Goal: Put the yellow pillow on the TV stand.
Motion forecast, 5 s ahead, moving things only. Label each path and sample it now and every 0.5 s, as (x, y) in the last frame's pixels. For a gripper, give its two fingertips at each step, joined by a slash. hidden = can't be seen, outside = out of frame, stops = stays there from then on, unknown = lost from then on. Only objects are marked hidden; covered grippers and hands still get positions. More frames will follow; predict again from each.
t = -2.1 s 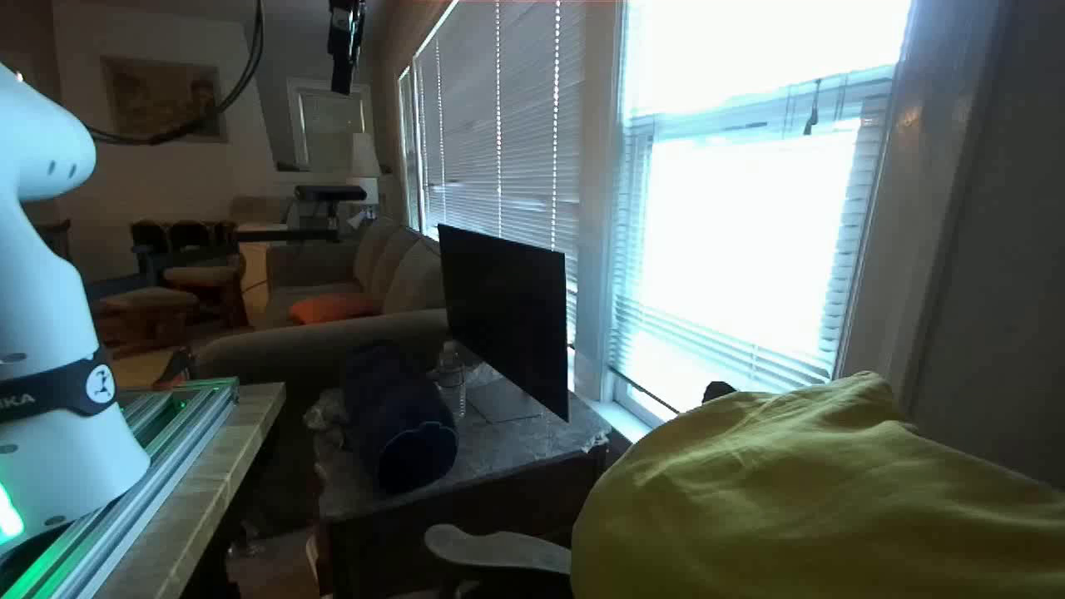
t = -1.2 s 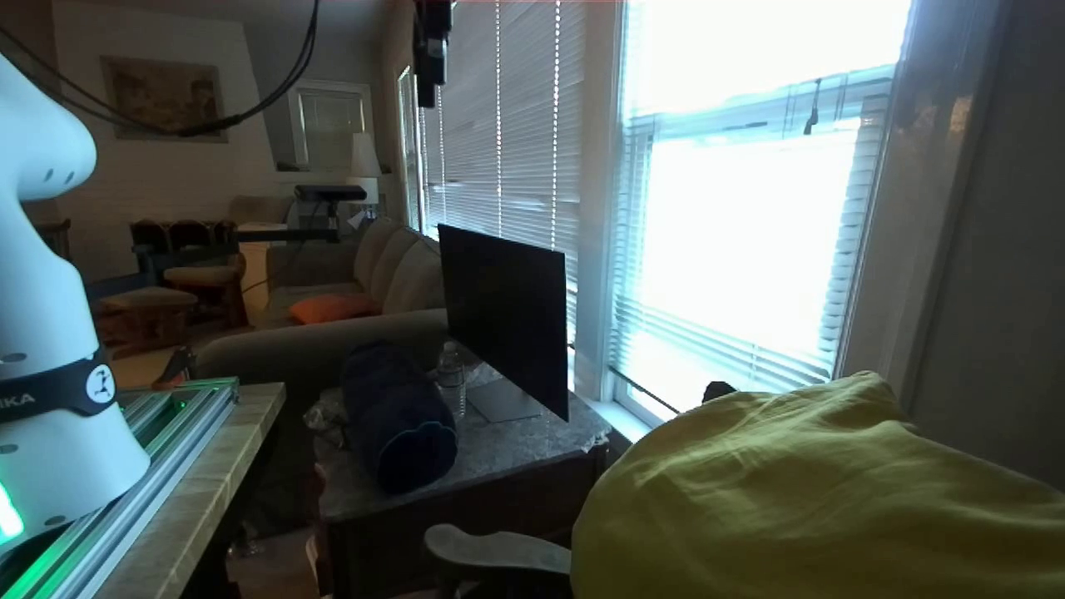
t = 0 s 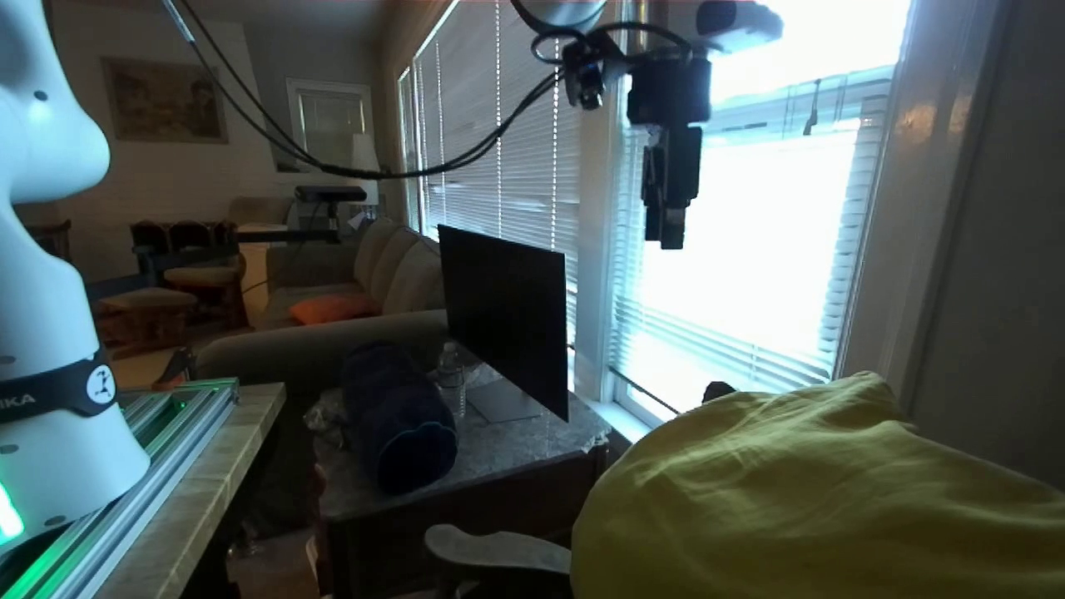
yellow pillow: (812, 532) (812, 532) (812, 532) (812, 532) (812, 532) (813, 536) (815, 540) (816, 536) (816, 527) (801, 494) (721, 420)
gripper: (672, 249)/(657, 242) (790, 330)/(767, 313) (797, 341)/(782, 324) (816, 349)/(803, 329) (835, 427)/(828, 400) (833, 469)/(827, 442) (836, 487)/(833, 475) (824, 493)/(824, 493) (838, 394)/(838, 394) (781, 245)/(780, 245) (667, 82)/(667, 83)

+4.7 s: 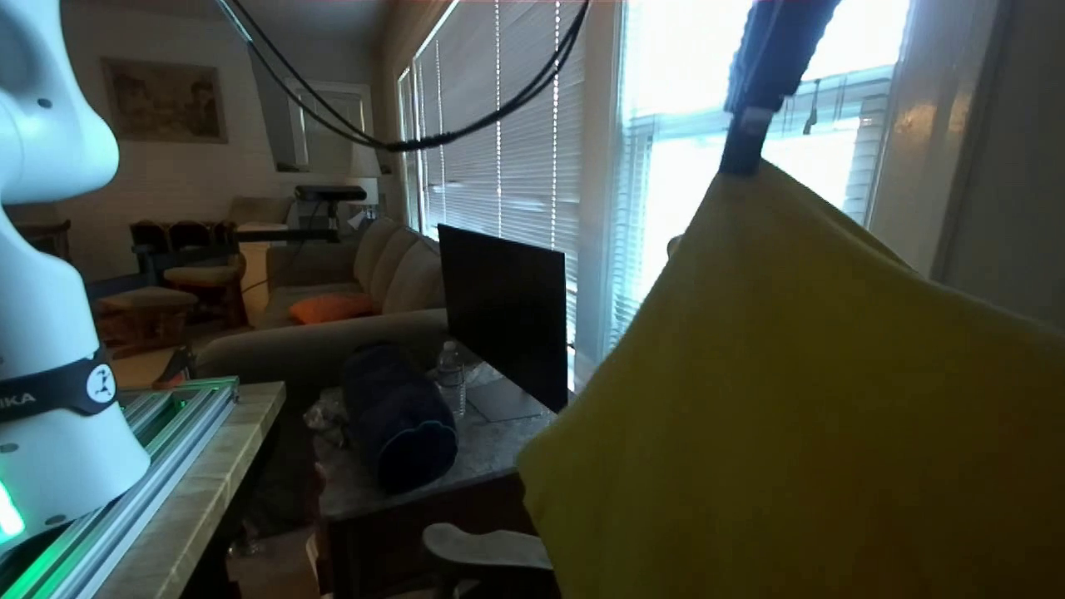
yellow pillow: (769, 446) (678, 398) (588, 350) (542, 326) (531, 313) (442, 273) (383, 266) (354, 267) (325, 268) stops
gripper: (739, 171)/(739, 171) (596, 36)/(596, 36) (493, 35)/(493, 35) (500, 49)/(499, 50) (485, 64)/(485, 65) (425, 57)/(425, 57) (361, 92)/(361, 91) (322, 112)/(322, 112) (330, 112)/(329, 112) stops

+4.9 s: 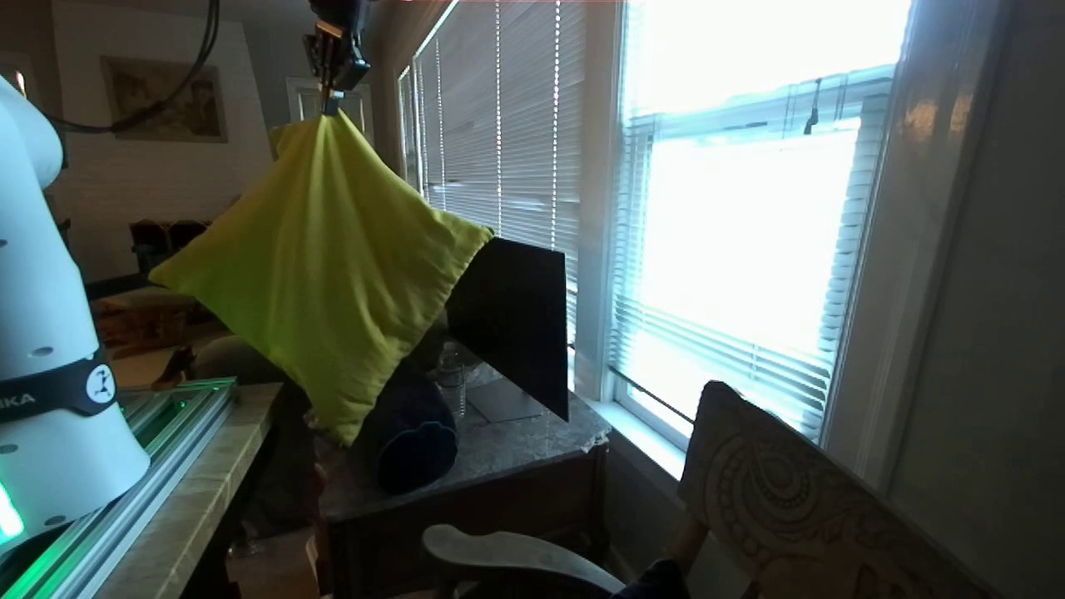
yellow pillow: (326, 266) (338, 275) (340, 282) (356, 285) (378, 289) (390, 297) (392, 303) (394, 309) (394, 318) (392, 328) (390, 334)
gripper: (331, 113)/(331, 113) (332, 133)/(331, 133) (334, 150)/(334, 150) (366, 153)/(365, 153) (370, 160)/(369, 160) (384, 176)/(384, 175) (384, 180)/(383, 180) (388, 198)/(387, 197) (392, 220)/(392, 219) (398, 240)/(397, 240) (401, 267)/(401, 267)

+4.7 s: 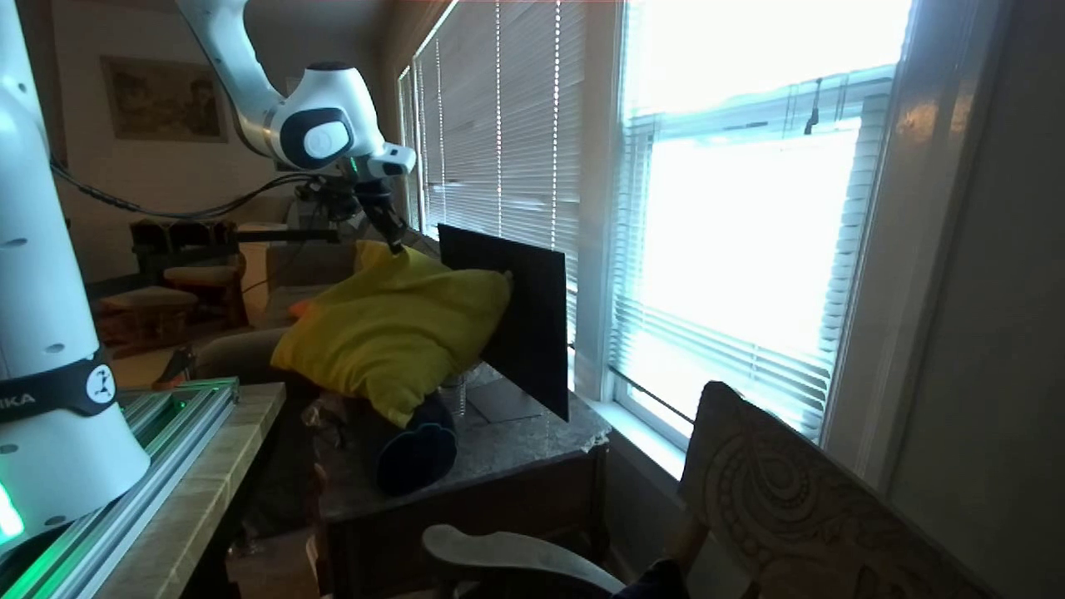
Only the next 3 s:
gripper: (398, 250)/(397, 250) (404, 274)/(404, 274) (402, 274)/(393, 269) (402, 232)/(384, 224) (402, 196)/(391, 195) (401, 185)/(397, 188) (401, 185)/(396, 189)

